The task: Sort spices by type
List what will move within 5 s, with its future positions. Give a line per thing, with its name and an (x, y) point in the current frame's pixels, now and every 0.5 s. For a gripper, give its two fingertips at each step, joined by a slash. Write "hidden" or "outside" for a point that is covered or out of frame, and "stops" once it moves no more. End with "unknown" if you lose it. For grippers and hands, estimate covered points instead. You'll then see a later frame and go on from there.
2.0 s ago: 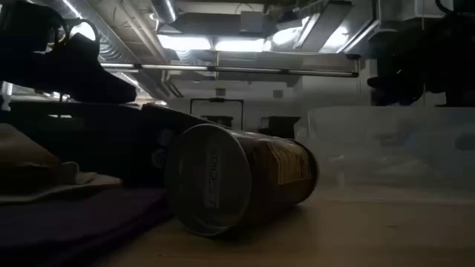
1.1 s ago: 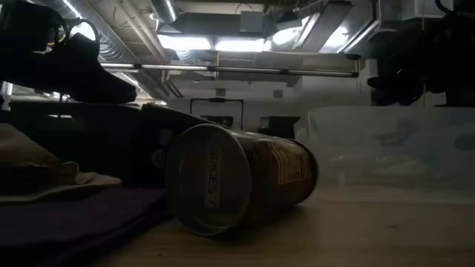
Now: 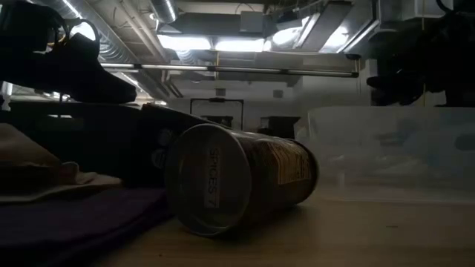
robot's left gripper: (135, 99)/(134, 91) (135, 99)/(134, 91) (135, 98)/(134, 91) (135, 97)/(134, 90) (135, 97)/(134, 90) (138, 77)/(137, 68) (138, 76)/(137, 65) (138, 77)/(137, 66) (138, 78)/(137, 67) stops
robot's right gripper: (383, 62)/(366, 81) (372, 61)/(364, 81) (372, 32)/(368, 54) (364, 58)/(370, 69) (347, 35)/(356, 47) (308, 60)/(318, 69) (277, 96)/(283, 100) (263, 107)/(267, 110) (264, 115)/(268, 118) (261, 133)/(265, 135) (260, 132)/(263, 134)

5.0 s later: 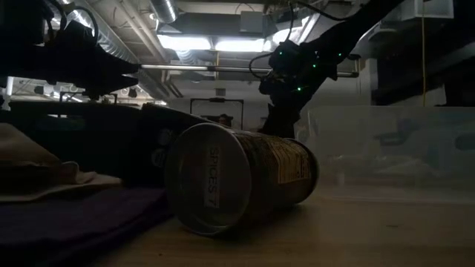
yellow-brown spice jar with dark cap: (266, 154) (267, 135) (260, 106) (259, 121) (261, 136) (264, 151) stops
robot's left gripper: (138, 81)/(137, 70) (138, 81)/(138, 70) (137, 87)/(137, 75) (137, 91)/(137, 77) (136, 95)/(136, 82) stops
robot's right gripper: (260, 132)/(263, 134) (261, 112)/(265, 113) (254, 80)/(256, 85) (251, 82)/(256, 88) (254, 120)/(261, 122) (255, 126)/(263, 128) (254, 125)/(263, 128) (244, 96)/(252, 99) (227, 85)/(237, 89) (216, 112)/(226, 114) (215, 124)/(226, 124)

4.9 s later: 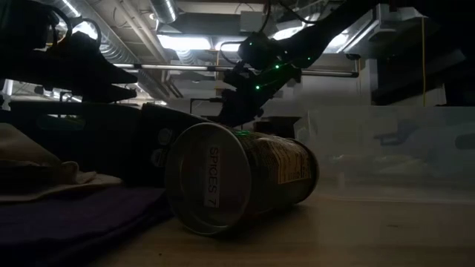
grey spice jar: hidden hidden hidden hidden hidden hidden (229, 113) (227, 117) (224, 127) (220, 136) hidden
robot's right gripper: (215, 123)/(226, 123) (215, 124)/(226, 124) (207, 108)/(218, 110) (216, 118)/(228, 117) (216, 132)/(228, 131) (217, 131)/(225, 130) (220, 106)/(228, 107) (215, 73)/(221, 79) (209, 88)/(217, 92) (212, 111)/(221, 112) (215, 121)/(224, 122)

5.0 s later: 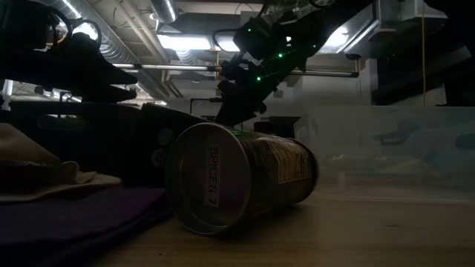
robot's left gripper: (136, 95)/(136, 82) (136, 95)/(136, 82) (136, 95)/(136, 82) (136, 95)/(137, 82) (139, 60)/(134, 44) (121, 34)/(113, 14) (114, 23)/outside (11, 38)/(26, 8) outside outside outside
robot's right gripper: (215, 121)/(224, 122) (214, 121)/(224, 122) (214, 118)/(225, 119) (219, 94)/(228, 96) (225, 74)/(235, 78) (225, 74)/(234, 78) (225, 75)/(234, 79) (234, 73)/(241, 76) (239, 79)/(244, 82) stops

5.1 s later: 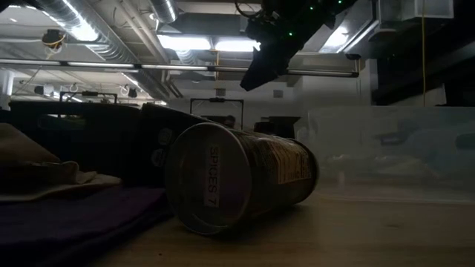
clear spice bottle with pale label: hidden hidden hidden hidden hidden hidden hidden (82, 33) (123, 42) (159, 65) (162, 93)
robot's left gripper: outside outside outside outside outside outside outside (42, 22)/(67, 2) (116, 46)/(131, 31) (157, 73)/(169, 61) (159, 85)/(170, 79)

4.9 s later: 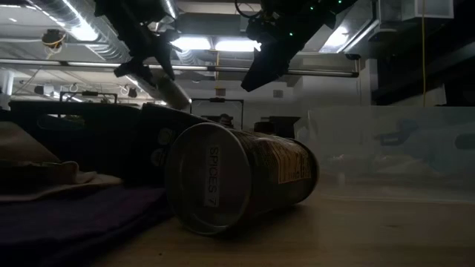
clear spice bottle with pale label: (165, 88) (146, 110) hidden hidden hidden hidden hidden hidden hidden hidden hidden
robot's left gripper: (162, 87)/(173, 80) (137, 104)/(149, 101) (135, 128)/(147, 127) (137, 131)/(150, 130) (138, 131)/(151, 130) (138, 131)/(150, 130) (137, 131)/(150, 130) (148, 113)/(159, 111) (154, 83)/(162, 77) (115, 46)/(123, 37) (66, 54)/(64, 20)
robot's right gripper: (242, 82)/(247, 85) (242, 82)/(247, 85) (242, 82)/(247, 85) (242, 82)/(247, 85) (242, 82)/(247, 85) (242, 82)/(247, 85) (242, 82)/(247, 85) (242, 82)/(247, 85) (243, 82)/(247, 85) (248, 87)/(252, 90) (250, 88)/(254, 92)

